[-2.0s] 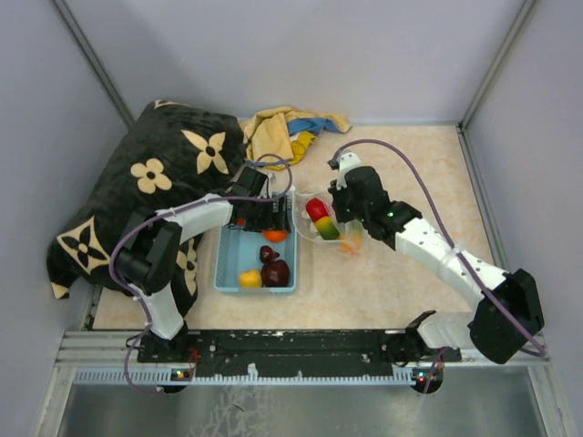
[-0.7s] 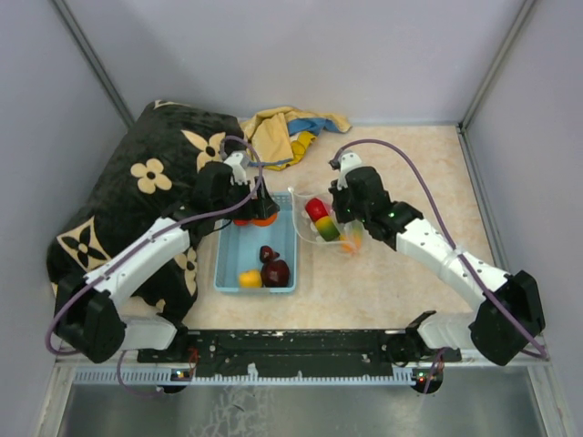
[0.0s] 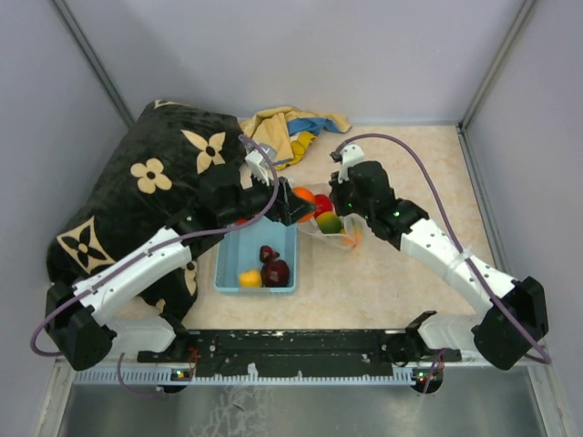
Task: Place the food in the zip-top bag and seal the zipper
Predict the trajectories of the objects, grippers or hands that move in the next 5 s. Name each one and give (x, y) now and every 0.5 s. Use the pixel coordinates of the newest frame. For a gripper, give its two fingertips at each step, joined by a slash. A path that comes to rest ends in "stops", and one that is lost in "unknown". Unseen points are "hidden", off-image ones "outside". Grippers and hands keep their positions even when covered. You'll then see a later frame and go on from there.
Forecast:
orange fruit: (301, 203) (311, 199) (315, 205) (325, 223) (334, 239) (331, 240) (327, 241) (324, 241) (325, 240) (329, 235) (326, 235)
red bell pepper: (321, 206) (320, 208) (320, 210) (319, 213) (317, 216) (318, 214) (315, 215) (314, 215) (314, 217) (312, 230) (311, 228)
green-yellow mango: (329, 223) (325, 225) (326, 226) (326, 229) (326, 232) (326, 231) (322, 231) (320, 232) (321, 234) (322, 246) (320, 249)
small orange food piece: (351, 239) (345, 242) (348, 241) (350, 242) (353, 243) (349, 247) (339, 257) (333, 261) (334, 261) (343, 258) (339, 260)
robot's left gripper: (296, 195)/(314, 205) (306, 190)/(324, 201) (302, 193)/(325, 204) (289, 188)/(316, 198) (280, 218)/(300, 222) (298, 212)/(298, 212) (297, 208)/(297, 208) (302, 205)/(302, 205) (306, 204)/(306, 204) (298, 199)/(298, 199) (295, 199)/(295, 199)
robot's right gripper: (330, 196)/(331, 195) (331, 194)/(331, 193) (330, 193)/(331, 193) (330, 193)/(331, 193) (329, 193)/(330, 193) (336, 193)/(337, 192) (336, 201)/(351, 192) (343, 244)/(362, 227) (335, 266)/(350, 249) (339, 230)/(340, 230) (338, 241)/(345, 234)

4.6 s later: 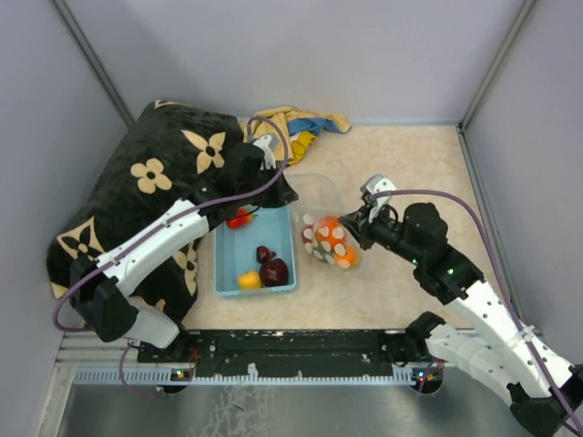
clear zip-top bag: (324, 221) (318, 222) (312, 224) (313, 222) (320, 215) (324, 213) (323, 217) (323, 218) (325, 218) (329, 218) (333, 219)
orange fruit: (330, 233) (324, 235) (319, 237) (322, 233) (332, 221) (340, 215) (341, 221) (341, 222) (340, 222) (343, 223) (349, 224)
red bell pepper: (312, 233) (310, 226) (309, 219) (309, 215) (311, 206) (313, 202) (319, 207) (318, 210) (314, 212) (316, 212) (324, 211)
green-yellow mango: (322, 249) (319, 249) (316, 248) (316, 242) (318, 229) (321, 222) (324, 227) (325, 228) (324, 229) (326, 229) (332, 229)
small orange food piece: (345, 258) (336, 261) (327, 264) (329, 259) (335, 246) (340, 240) (344, 244) (345, 244) (349, 242) (351, 242) (355, 245)
robot's left gripper: (295, 195)/(295, 195) (296, 200)/(296, 200) (296, 201)/(296, 201) (295, 204)/(295, 204) (294, 203)/(294, 203) (291, 203)/(291, 203) (268, 210)/(285, 212) (226, 212)/(254, 214) (222, 215)/(248, 222) (232, 210)/(256, 221) (236, 224)/(258, 233)
robot's right gripper: (340, 218)/(340, 217) (338, 242)/(350, 231) (322, 204)/(342, 190) (312, 204)/(332, 193) (337, 193)/(338, 193) (354, 176)/(354, 175) (341, 186)/(342, 185) (339, 187)/(339, 187) (334, 187)/(335, 187) (335, 188)/(336, 188) (349, 189)/(350, 188)

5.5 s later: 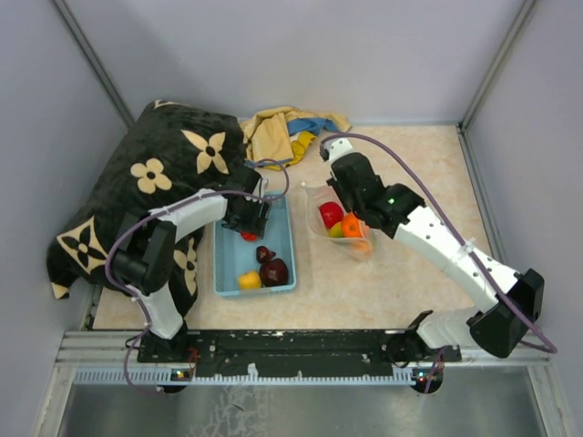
clear zip-top bag: (338, 221) (332, 217) (327, 214) (324, 212) (322, 212) (321, 213) (320, 213) stops
orange fruit: (353, 226) (348, 220) (341, 217) (336, 217) (333, 217) stops
red-yellow pear: (250, 230) (253, 211) (268, 198) (287, 194) (298, 207) (302, 211) (307, 213) (309, 226) (311, 230) stops
red bell pepper: (331, 214) (324, 209) (317, 206) (312, 206) (309, 206) (307, 205) (308, 204) (309, 204) (307, 207) stops
green-yellow mango: (338, 231) (332, 227) (326, 224) (321, 224) (317, 225) (315, 225) (319, 228) (336, 234) (332, 231) (324, 227) (324, 227)
small orange food piece: (361, 248) (354, 242) (348, 239) (345, 239) (340, 239) (337, 240) stops
robot's left gripper: (242, 231)/(261, 236) (244, 213)/(264, 214) (259, 205)/(276, 207) (286, 193)/(300, 200) (298, 205)/(308, 224) (308, 197)/(313, 223) (304, 194)/(309, 221) (301, 187)/(308, 219) (275, 179)/(294, 208) (242, 225)/(270, 235) (236, 247)/(263, 246)
robot's right gripper: (350, 191)/(352, 190) (345, 186)/(345, 186) (335, 177)/(336, 177) (329, 183)/(330, 182) (325, 183)/(326, 182) (324, 182)/(325, 182) (323, 183)/(324, 183) (323, 183)/(324, 183) (323, 185)/(324, 185) (328, 186)/(329, 186) (328, 187)/(329, 186)

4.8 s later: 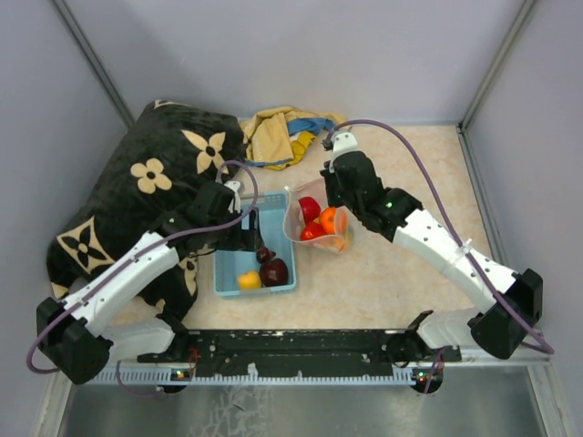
small dark plum: (264, 254) (264, 254) (264, 254) (260, 252) (252, 243) (262, 219) (285, 212) (309, 206) (309, 213) (305, 220) (307, 226)
green-yellow mango: (324, 227) (323, 228) (321, 228) (321, 228) (321, 228) (321, 228) (321, 229) (321, 230) (335, 235) (343, 238) (342, 237)
robot's left gripper: (234, 243)/(262, 245) (244, 250)/(267, 248) (250, 259)/(271, 258) (256, 258)/(270, 258) (245, 247)/(259, 247) (247, 215)/(261, 216) (284, 195)/(296, 202) (304, 198)/(315, 209) (307, 206)/(317, 220) (301, 203)/(316, 221) (278, 199)/(300, 218)

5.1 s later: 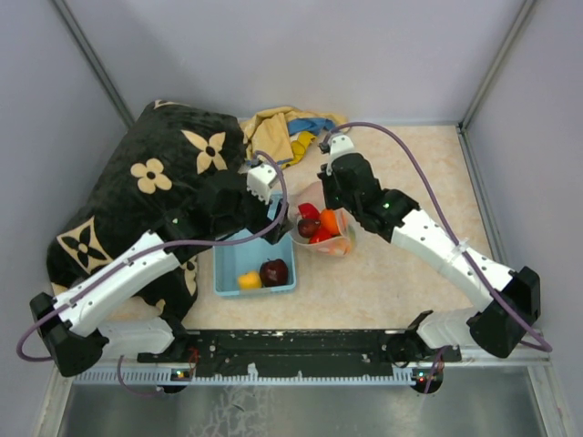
clear zip-top bag: (322, 219) (335, 216) (352, 217) (354, 222) (357, 222) (357, 222) (356, 223) (349, 222) (343, 223) stops
orange fruit: (332, 221) (348, 218) (366, 221) (367, 223) (370, 224) (369, 225) (368, 226) (361, 225) (355, 225) stops
red-yellow pear: (321, 237) (338, 230) (357, 232) (356, 236) (360, 237) (360, 237) (359, 238) (349, 239) (342, 240) stops
small dark plum: (308, 228) (325, 221) (343, 222) (343, 226) (347, 227) (346, 227) (345, 227) (337, 228) (329, 228) (329, 232) hidden
yellow lemon: (249, 280) (249, 280) (249, 280) (247, 281) (243, 281) (241, 280) hidden (280, 199) (307, 201) (325, 212) (335, 211)
red bell pepper: (309, 214) (329, 206) (348, 207) (349, 212) (352, 211) (351, 211) (349, 212) (341, 214) (334, 215) (334, 218) hidden
green-yellow mango: (341, 237) (355, 234) (372, 234) (373, 238) (375, 239) (375, 239) (375, 239) (373, 241) (366, 244) stops
small orange food piece: (338, 248) (357, 242) (376, 244) (375, 250) (380, 249) (380, 250) (379, 250) (369, 251) (361, 253) stops
robot's left gripper: (268, 207)/(292, 225) (239, 244)/(266, 255) (223, 266)/(252, 270) (230, 283)/(257, 284) (234, 285)/(259, 286) (230, 278)/(252, 278) (232, 238)/(254, 239) (271, 199)/(290, 207) (309, 190)/(323, 209) (330, 201)/(336, 227) (341, 200)/(345, 226)
robot's right gripper: (324, 189)/(325, 188) (352, 177)/(353, 177) (367, 186)/(368, 185) (372, 187)/(373, 187) (372, 188)/(373, 187) (372, 187)/(373, 187) (367, 189)/(367, 189) (359, 190)/(359, 189) (353, 190)/(354, 190) (348, 192)/(349, 192) (347, 193)/(348, 193)

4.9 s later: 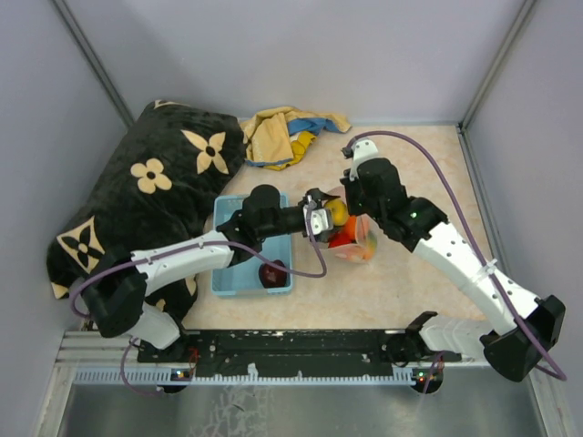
orange fruit: (355, 229) (353, 229) (350, 229) (352, 228) (361, 227) (364, 229) (366, 230) (368, 230) (367, 230) (364, 229) (363, 230)
red-yellow pear: (342, 241) (334, 240) (330, 241) (339, 243) (347, 242) (353, 244) stops
small dark plum: hidden hidden hidden (330, 236) (335, 230) (340, 235) (341, 232) (342, 233) (341, 233) (339, 235) (336, 237)
yellow lemon: (335, 212) (334, 201) (335, 206) (333, 213) (342, 211) (343, 215) (347, 213) (349, 214) (348, 214) (344, 216) (341, 216)
dark red apple: (272, 274) (272, 274) (272, 274) (272, 274) (272, 274) (272, 274) (272, 274) (272, 274) (271, 270) (269, 244) (297, 216)
green-yellow mango: (366, 244) (362, 248) (356, 248) (359, 245) (371, 244) stops
small orange food piece: (360, 254) (355, 256) (351, 257) (358, 255) (369, 253) (373, 256) (375, 257) (376, 258) (376, 257) stops
robot's left gripper: (341, 200)/(345, 225) (335, 191)/(342, 215) (333, 187)/(344, 216) (317, 179)/(335, 208) (280, 208)/(303, 230) (251, 246)/(278, 255) (252, 273)/(280, 272) (259, 275)/(285, 274) (256, 272)/(281, 272) (257, 242)/(281, 246) (291, 209)/(309, 221)
robot's right gripper: (347, 194)/(348, 193) (345, 196)/(346, 195) (345, 196)/(346, 195) (347, 195)/(348, 195) (359, 193)/(360, 193) (363, 192)/(364, 192) (364, 194)/(365, 194) (365, 196)/(366, 196) (365, 196)/(366, 196) (361, 195)/(362, 195) (354, 197)/(355, 197)

